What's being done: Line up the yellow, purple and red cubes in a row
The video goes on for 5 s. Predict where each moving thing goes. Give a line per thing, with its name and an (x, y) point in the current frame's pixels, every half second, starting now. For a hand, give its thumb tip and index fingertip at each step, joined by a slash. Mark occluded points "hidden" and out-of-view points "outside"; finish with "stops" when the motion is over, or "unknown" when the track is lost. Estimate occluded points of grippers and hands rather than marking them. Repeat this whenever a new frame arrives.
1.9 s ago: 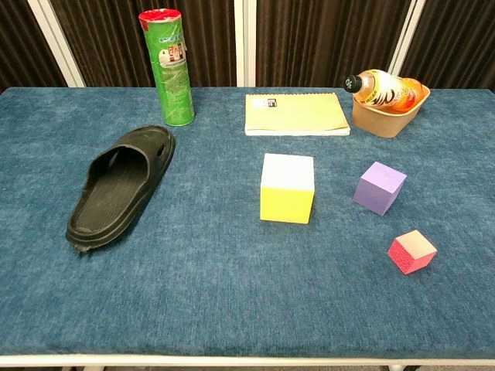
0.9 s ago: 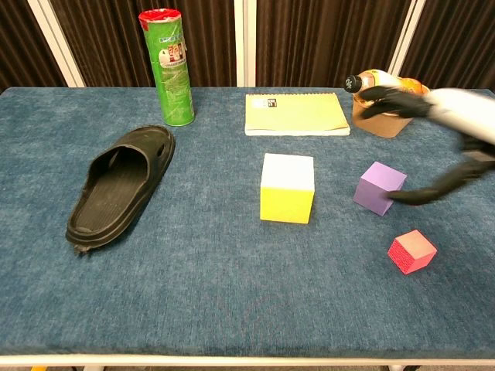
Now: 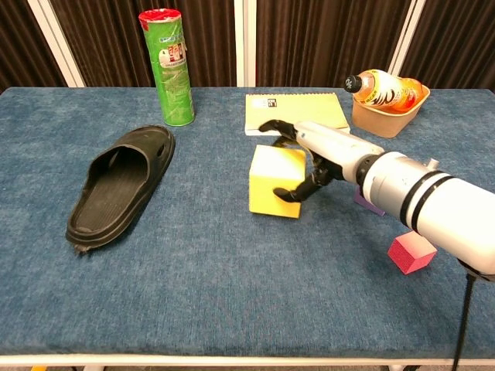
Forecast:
yellow cube: (277, 181) (235, 167) (231, 169) stops
purple cube: (380, 188) hidden (380, 188) (380, 188) (380, 188) (375, 182) (345, 174) (306, 170) (286, 171) (283, 173) (279, 175)
five-fingered robot hand: (274, 191)/(259, 129) (231, 177)/(215, 117) (265, 169)/(243, 101) (367, 180)/(327, 116) (414, 194)/(369, 135) (391, 194)/(354, 136) (352, 187)/(331, 132) (309, 182)/(300, 131) (288, 187)/(277, 133) (308, 172)/(293, 108) (303, 173)/(287, 109)

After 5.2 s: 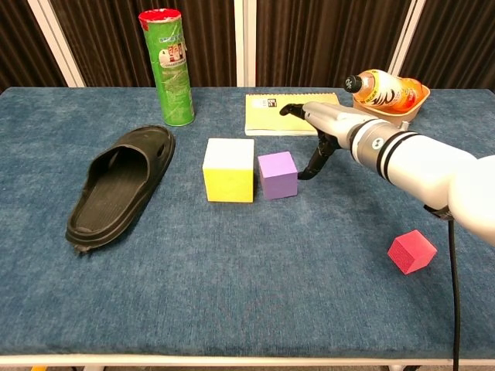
purple cube: (278, 175) (271, 177) stops
red cube: (412, 251) (412, 251) (412, 251) (412, 251) (412, 251) (412, 250) (399, 231) (350, 176) (308, 173) (303, 176) (304, 180)
five-fingered robot hand: (297, 176)/(280, 114) (289, 181)/(272, 117) (287, 180)/(271, 117) (323, 184)/(301, 117) (419, 219)/(378, 144) (441, 266)/(391, 189) (408, 242)/(373, 179) (354, 185)/(343, 131) (310, 182)/(310, 135) (306, 183)/(304, 138) (316, 185)/(305, 141)

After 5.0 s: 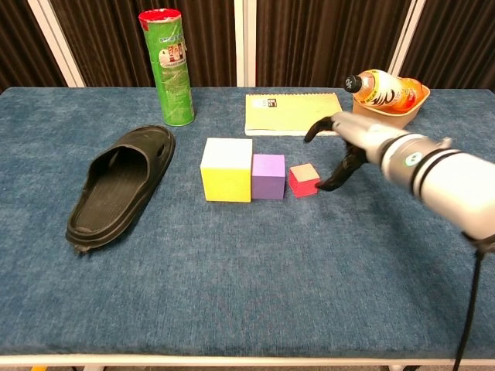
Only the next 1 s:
five-fingered robot hand: (316, 185)/(305, 141) (317, 182)/(306, 127) (308, 183)/(296, 127)

